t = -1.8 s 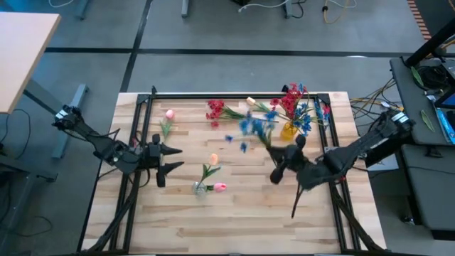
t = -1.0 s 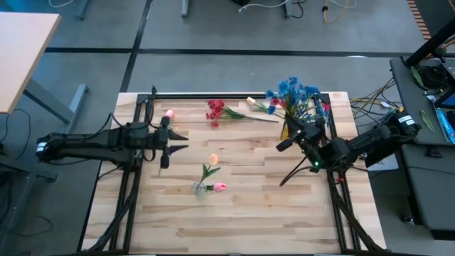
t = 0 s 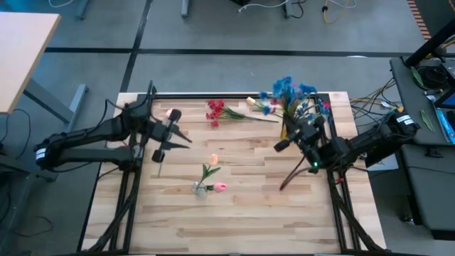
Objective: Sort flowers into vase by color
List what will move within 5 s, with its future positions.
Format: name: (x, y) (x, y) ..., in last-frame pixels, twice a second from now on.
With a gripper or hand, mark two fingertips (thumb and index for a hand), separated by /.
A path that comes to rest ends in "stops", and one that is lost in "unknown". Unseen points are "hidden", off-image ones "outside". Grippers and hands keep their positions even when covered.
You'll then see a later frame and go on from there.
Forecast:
blue flower bunch: (290, 105) (270, 125) (261, 133) (254, 130) (257, 130) (261, 129) (265, 128) (276, 123) (296, 115) (300, 111) (302, 107)
robot's left gripper: (193, 142)/(191, 147) (219, 124)/(215, 132) (239, 130)/(233, 141) (251, 128)/(246, 138) (251, 132)/(251, 133) (251, 130)/(251, 130) (251, 129)/(251, 129) (239, 117)/(236, 127) (208, 117)/(205, 129) (196, 119)/(194, 131) (189, 117)/(187, 129)
robot's right gripper: (285, 114)/(285, 114) (268, 128)/(269, 127) (256, 129)/(256, 128) (250, 128)/(251, 127) (252, 125)/(252, 124) (250, 123)/(256, 115) (249, 123)/(252, 118) (266, 113)/(267, 113) (284, 117)/(285, 116) (289, 113)/(290, 113) (295, 106)/(295, 106)

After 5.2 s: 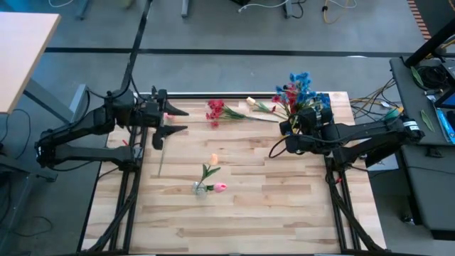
blue flower bunch: (304, 105) (299, 106) (294, 106) (292, 107) (296, 107) (299, 108) (299, 110) stops
human hand: outside outside outside (118, 1)/(115, 4) (146, 16)/(143, 21) (173, 25)/(170, 31) (187, 23)/(184, 29) (199, 21)/(197, 27) stops
robot's left gripper: (189, 114)/(188, 126) (180, 107)/(183, 118) (177, 112)/(180, 121) (174, 111)/(177, 120) (174, 111)/(177, 120) (174, 110)/(177, 120) (174, 111)/(177, 120) (174, 102)/(177, 112) (199, 103)/(203, 113) (209, 116)/(211, 125) (201, 119)/(203, 126)
robot's right gripper: (296, 106)/(297, 106) (293, 107)/(294, 107) (291, 109)/(293, 108) (288, 111)/(293, 110) (289, 112)/(293, 111) (289, 114)/(290, 113) (290, 115)/(290, 115) (290, 116)/(290, 116) (289, 117)/(290, 117) stops

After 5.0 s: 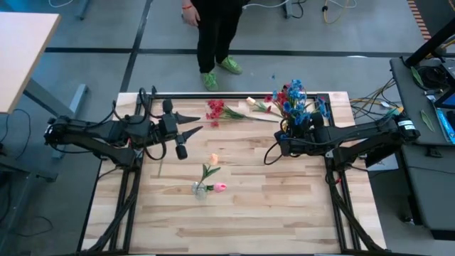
human hand: (200, 20)/(197, 26) (200, 20)/(197, 26) (200, 20)/(197, 27) (199, 20)/(196, 27) (199, 19)/(196, 27) (200, 18)/(197, 25) (203, 16)/(200, 23) (203, 14)/(200, 20) (194, 18)/(192, 26) (182, 35)/(180, 41) (170, 51)/(168, 56)
robot's left gripper: (201, 119)/(203, 126) (202, 120)/(204, 127) (203, 121)/(205, 127) (203, 121)/(205, 127) (203, 121)/(205, 127) (203, 121)/(205, 127) (203, 121)/(205, 127) (202, 122)/(204, 129) (196, 124)/(199, 130) (181, 124)/(187, 130) (163, 125)/(171, 129)
robot's right gripper: (286, 119)/(292, 116) (286, 116)/(288, 115) (287, 118)/(287, 118) (288, 120)/(289, 120) (289, 121)/(290, 120) (289, 120)/(291, 118) (285, 121)/(292, 116) (285, 114)/(293, 109) (283, 108)/(291, 102) (283, 105)/(293, 97) (283, 106)/(293, 97)

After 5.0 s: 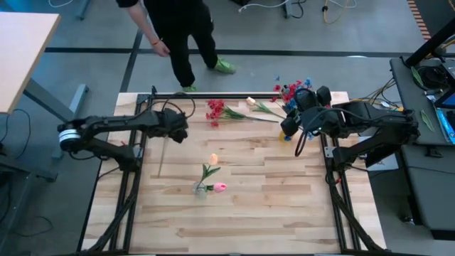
pink tulip: (166, 139) (166, 139) (165, 138) (167, 129) (186, 113) (178, 132) (189, 151) (197, 164) (201, 170) (203, 174) (203, 179)
human hand: (170, 51)/(168, 56) (167, 54)/(164, 59) (162, 55)/(160, 60) (160, 55)/(157, 60) (159, 55)/(156, 60) (156, 55)/(154, 60) (154, 55)/(152, 61) (151, 54)/(149, 59) (151, 54)/(148, 59) (155, 57)/(153, 62) (147, 53)/(145, 59)
robot's left gripper: (163, 125)/(171, 129) (162, 129)/(169, 132) (166, 131)/(167, 132) (169, 124)/(169, 124) (189, 112)/(189, 112) (183, 133)/(183, 133) (194, 154)/(194, 154) (201, 161)/(201, 161) (203, 168)/(203, 168) (204, 169)/(203, 171) (204, 169)/(202, 174)
robot's right gripper: (283, 106)/(293, 97) (283, 106)/(293, 97) (283, 106)/(293, 97) (283, 106)/(293, 97) (274, 108)/(283, 97) stops

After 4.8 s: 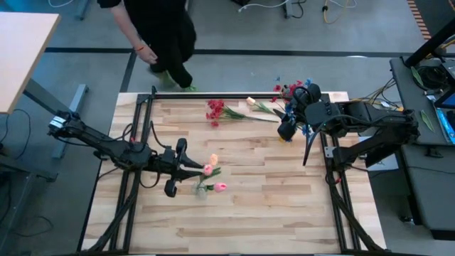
human hand: (157, 58)/(155, 63) (132, 47)/(129, 53) (117, 48)/(114, 53) (67, 77)/(60, 82) (48, 82)/(40, 87) (40, 80)/(31, 86) (32, 79)/(22, 85) stops
robot's left gripper: (204, 169)/(203, 173) (197, 165)/(196, 170) (189, 149)/(190, 154) (184, 140)/(185, 146) (180, 139)/(181, 144) (174, 138)/(176, 143) (169, 137)/(170, 142) stops
robot's right gripper: (274, 109)/(282, 98) (273, 110)/(281, 99) (272, 110)/(280, 99) (258, 115)/(264, 103) (240, 111)/(246, 98) (227, 99)/(231, 88) (230, 107)/(232, 96) (228, 112)/(229, 102) (228, 114)/(229, 105) (235, 119)/(235, 110) (235, 123)/(236, 114)

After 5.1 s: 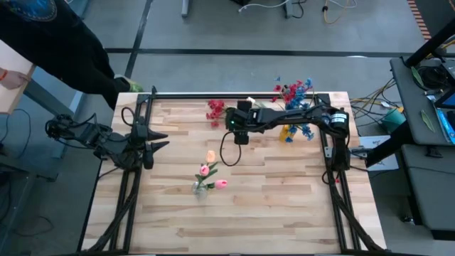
red flower bunch: (236, 114) (236, 114) (236, 114) (236, 114) (236, 114) (235, 114) (233, 115) (233, 113) (233, 114) (237, 122) (239, 124)
robot's right gripper: (235, 125)/(236, 116) (233, 121)/(235, 113) (234, 120)/(237, 111) (235, 121)/(238, 113) (236, 120)/(238, 113) (236, 118)/(236, 118) (233, 118)/(233, 117) (232, 115)/(232, 115) (233, 117)/(233, 117) (238, 127)/(238, 127) (242, 127)/(242, 127)

